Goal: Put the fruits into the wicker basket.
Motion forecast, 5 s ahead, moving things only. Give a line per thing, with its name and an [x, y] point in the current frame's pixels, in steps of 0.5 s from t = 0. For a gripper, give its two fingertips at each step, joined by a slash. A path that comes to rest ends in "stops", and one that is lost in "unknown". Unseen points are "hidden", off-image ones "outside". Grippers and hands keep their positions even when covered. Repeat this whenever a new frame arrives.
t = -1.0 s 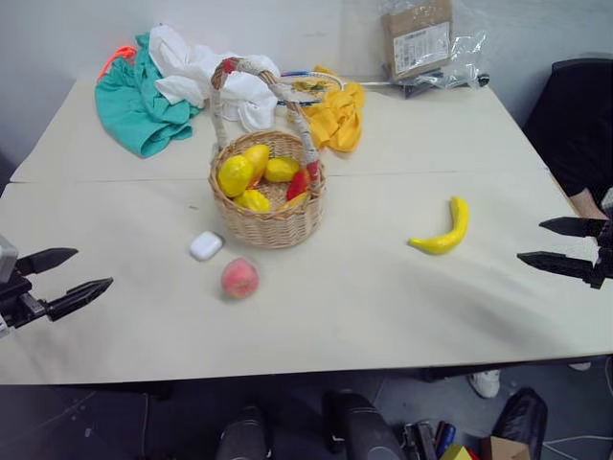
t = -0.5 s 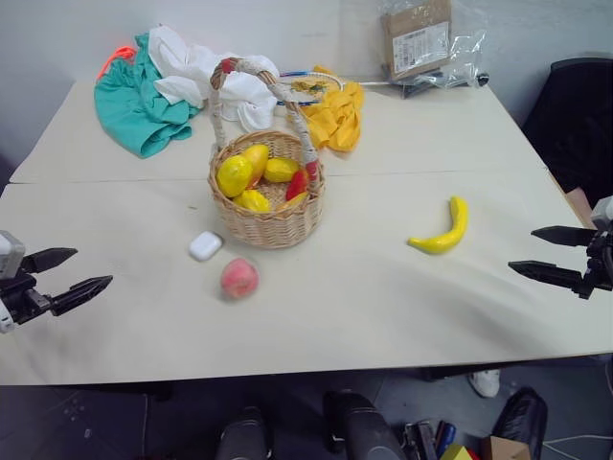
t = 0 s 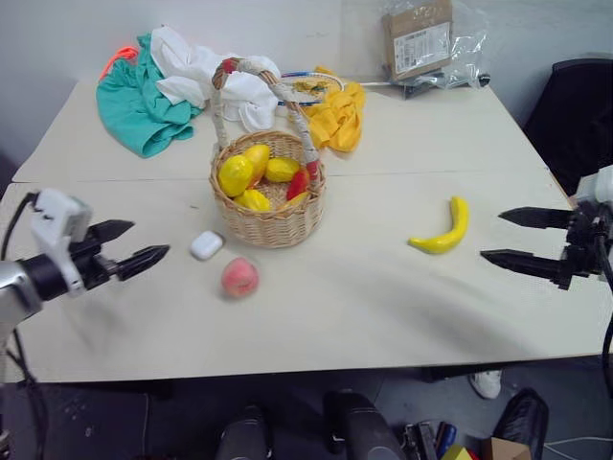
white earbud case: [206, 245] [207, 243] [211, 241] [65, 278] [67, 282] [61, 284] [64, 282] [61, 283] hidden [67, 282] hidden
pink peach: [239, 278] [241, 277] [244, 276] [248, 275] [248, 275] [245, 278] [256, 263] [265, 187] [282, 182] [279, 186] [274, 187]
wicker basket: [268, 177] [270, 175] [275, 176] [280, 176] [280, 176] [275, 176] [278, 176] [277, 174] [280, 173] [275, 176] [270, 177]
left gripper: [135, 223]/[170, 247] [205, 229]/[231, 244] [210, 234]/[227, 247] [76, 269]/[93, 276] [158, 231]/[186, 269] [229, 254]/[243, 293] [256, 246]/[268, 280] [265, 175]/[282, 201] [257, 148]/[279, 183] [275, 179]/[281, 235] [302, 181]/[308, 245]
right gripper: [497, 216]/[480, 253] [395, 204]/[393, 272] [387, 202]/[383, 267] [368, 216]/[369, 275] [372, 219]/[374, 275] [384, 218]/[379, 273] [387, 217]/[378, 271] [390, 210]/[377, 263] [462, 219]/[434, 254] [510, 234]/[484, 247] [457, 225]/[448, 230]

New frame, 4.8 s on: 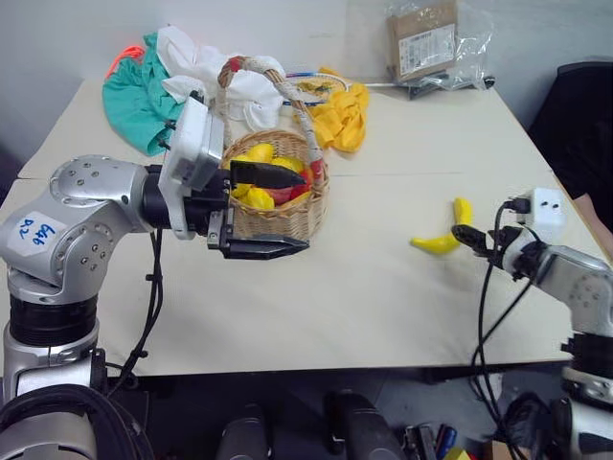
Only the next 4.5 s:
pink peach: [276, 187] [272, 188] [261, 187] [252, 189] [245, 191] [243, 192] [245, 192] [280, 192] [363, 195] [449, 208]
yellow banana: [451, 233] [466, 223] [398, 151] [316, 107] [262, 137] [252, 163] [254, 164] [292, 166] [383, 170] [477, 185]
wicker basket: [272, 176] [267, 177] [256, 177] [246, 179] [237, 182] [235, 183] [238, 182] [276, 181] [367, 182] [461, 195]
left gripper: [306, 180]/[310, 245] [294, 182]/[304, 243] [239, 167]/[263, 221] [210, 164]/[241, 214] [206, 163]/[240, 214] [200, 159]/[234, 208] [191, 153]/[223, 201] [198, 151]/[227, 198] [225, 153]/[249, 200] [254, 153]/[273, 199]
right gripper: [460, 226]/[451, 230] [453, 224]/[443, 230] [392, 151]/[382, 157] [310, 106]/[301, 113] [254, 125]/[246, 132] [249, 151]/[234, 164] [258, 162]/[235, 185] [303, 171]/[279, 195] [404, 173]/[387, 189] [508, 182]/[496, 191]

